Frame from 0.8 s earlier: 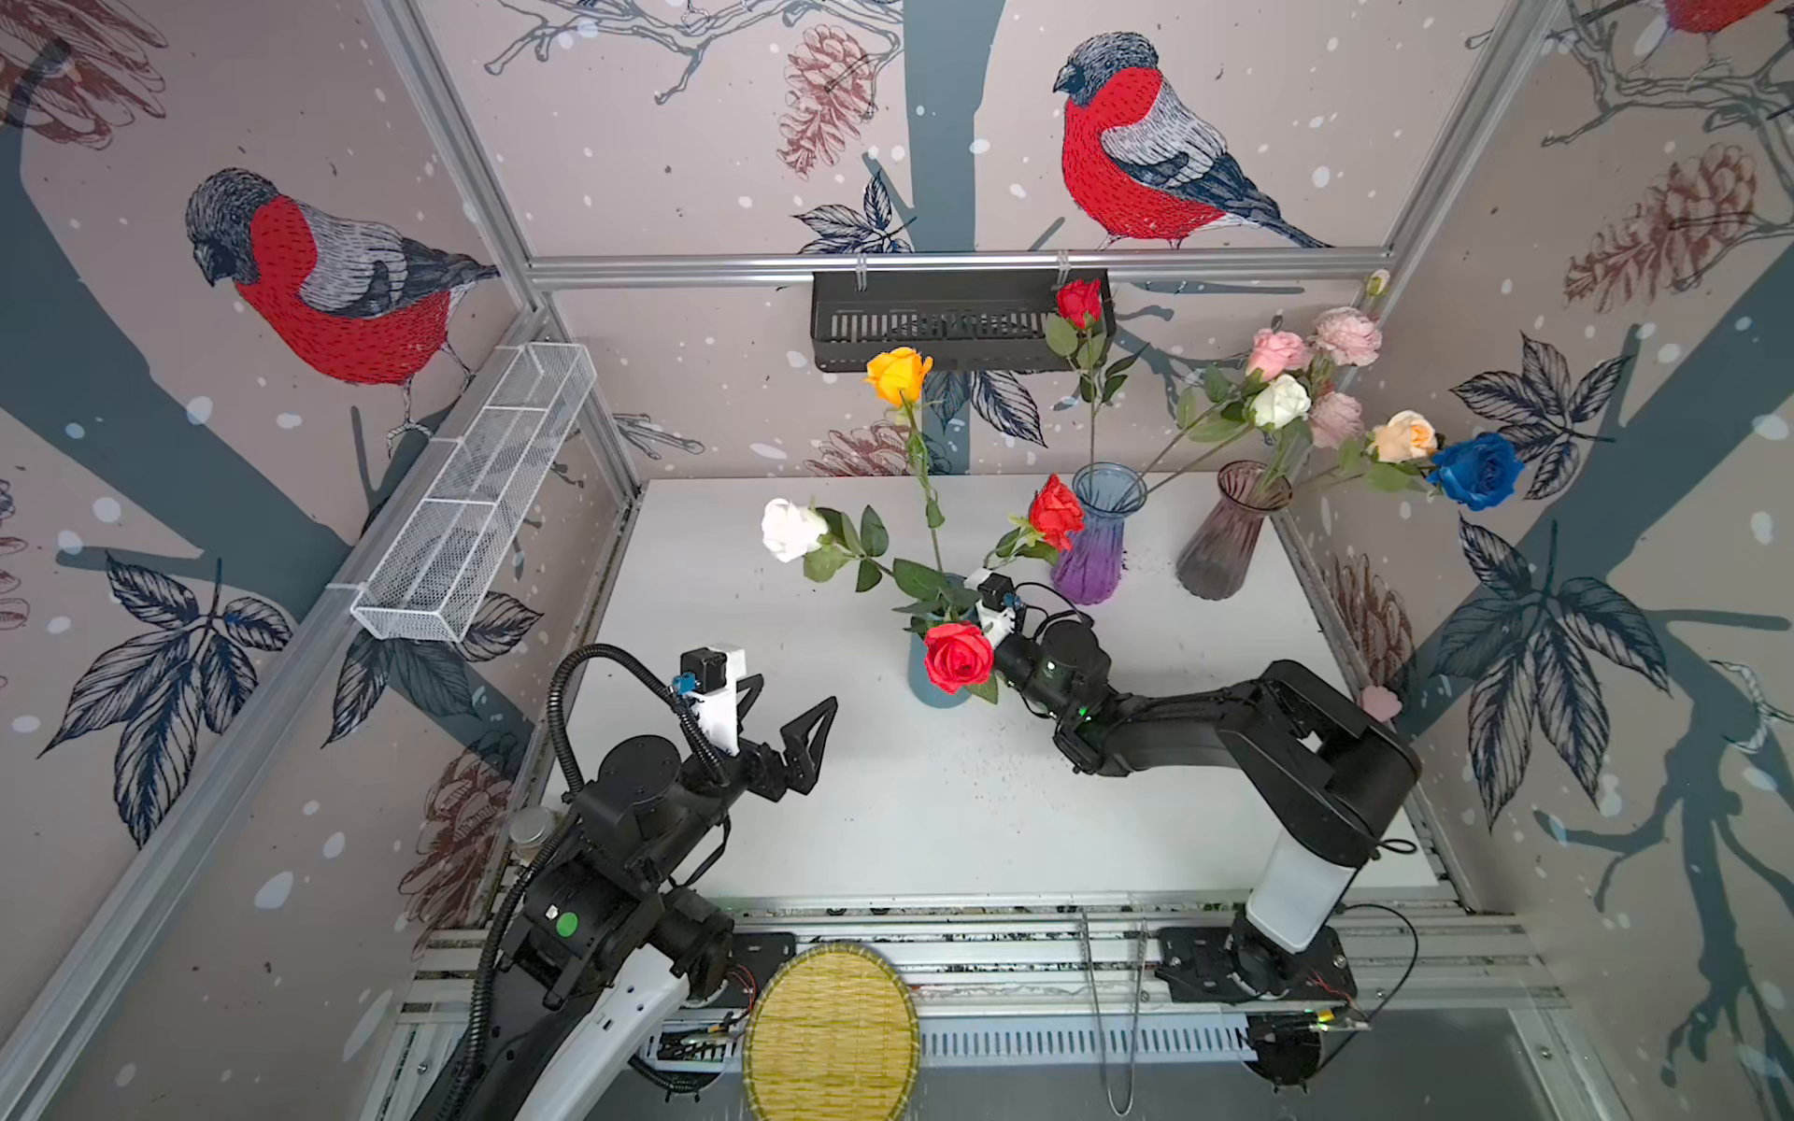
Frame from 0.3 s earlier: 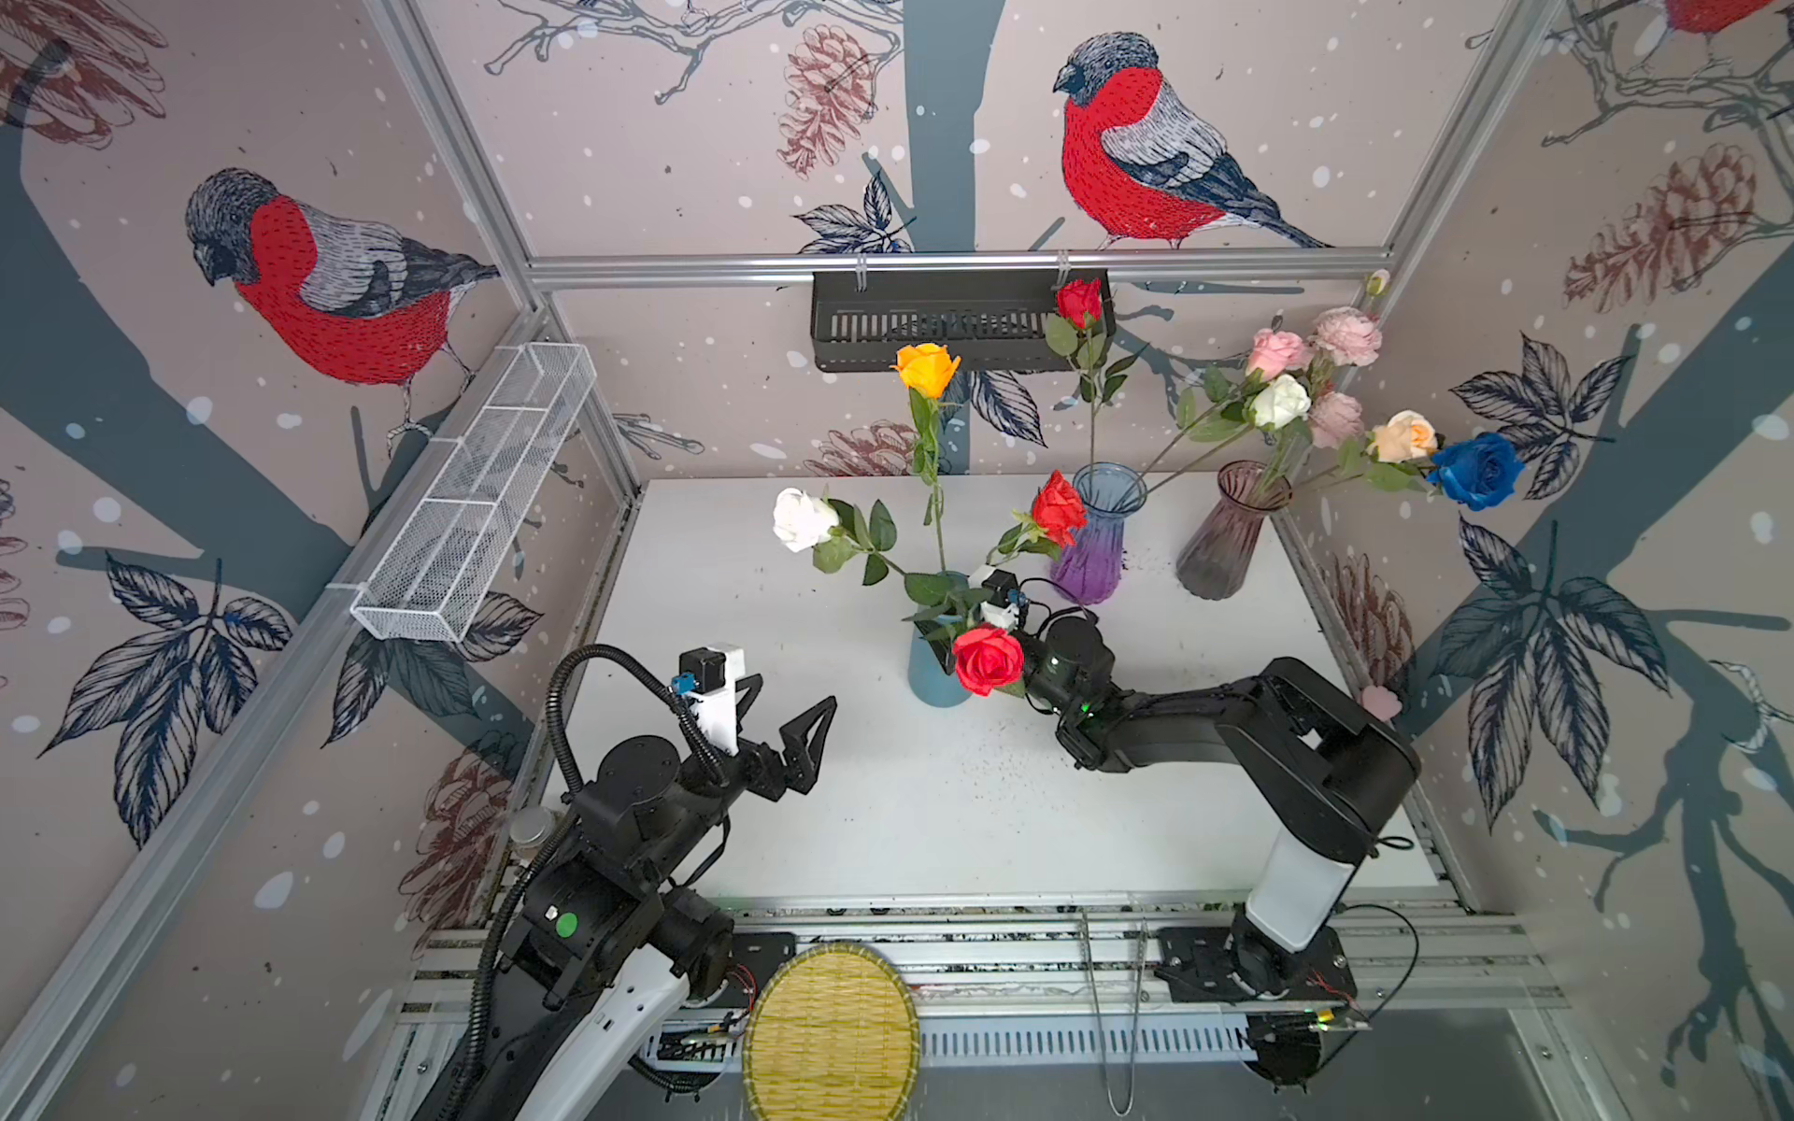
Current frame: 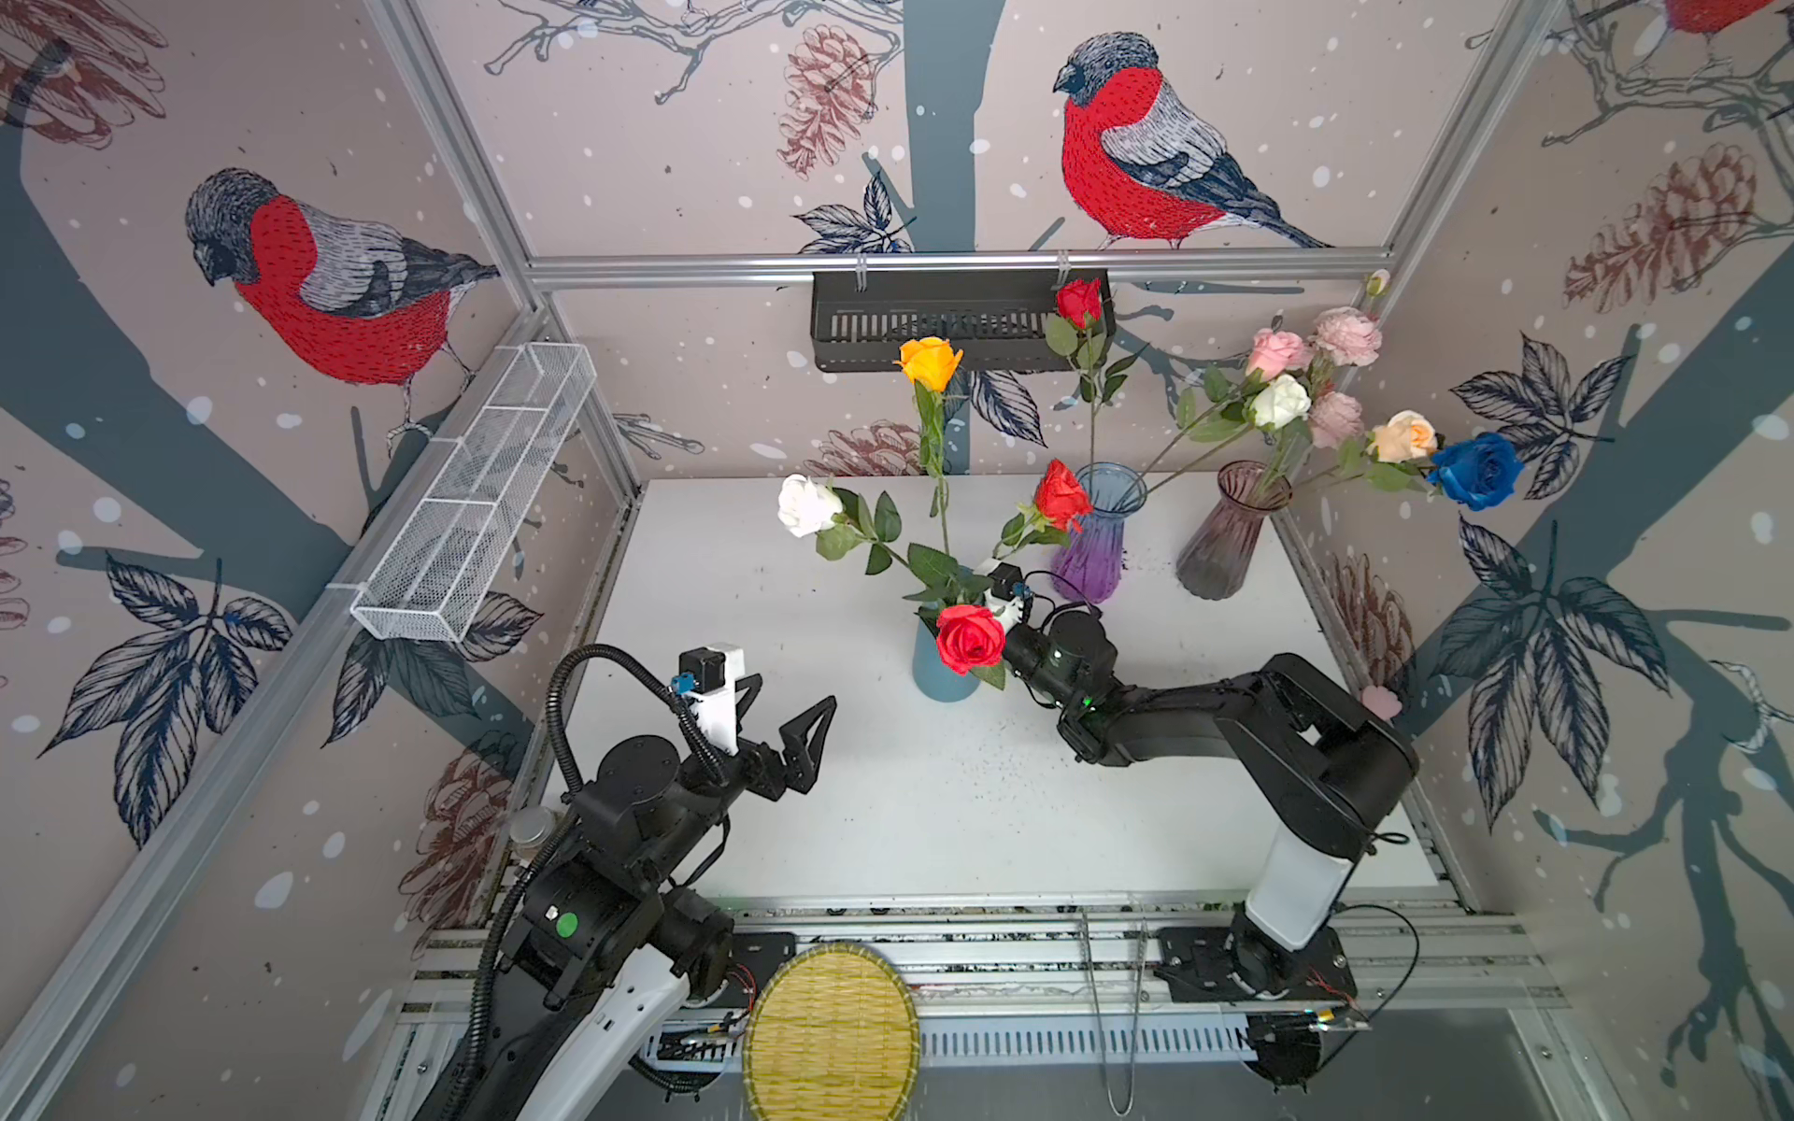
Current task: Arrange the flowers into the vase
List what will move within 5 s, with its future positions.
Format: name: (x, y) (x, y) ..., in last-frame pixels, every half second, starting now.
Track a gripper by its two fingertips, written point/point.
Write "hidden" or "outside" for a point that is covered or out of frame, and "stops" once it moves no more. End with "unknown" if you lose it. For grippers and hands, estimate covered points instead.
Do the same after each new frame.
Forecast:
teal vase with roses: (945, 650) (934, 611) (922, 572) stops
robot's left gripper: (763, 678)/(833, 700) (761, 676)/(832, 698) (761, 676)/(831, 696) (761, 676)/(831, 696) (763, 677)/(832, 698) (758, 678)/(828, 698) (738, 672)/(810, 688) (643, 685)/(711, 648) (666, 666)/(741, 649) (667, 638)/(739, 620) (669, 639)/(740, 621)
robot's right gripper: (922, 608)/(962, 573) (912, 555)/(952, 524) (895, 526)/(934, 497) (892, 524)/(930, 494) (893, 527)/(942, 487) (946, 566)/(997, 526) (1086, 620)/(1156, 590) (1225, 639)/(1313, 657) (1199, 655)/(1275, 672) (1189, 618)/(1261, 629) (1179, 624)/(1249, 629)

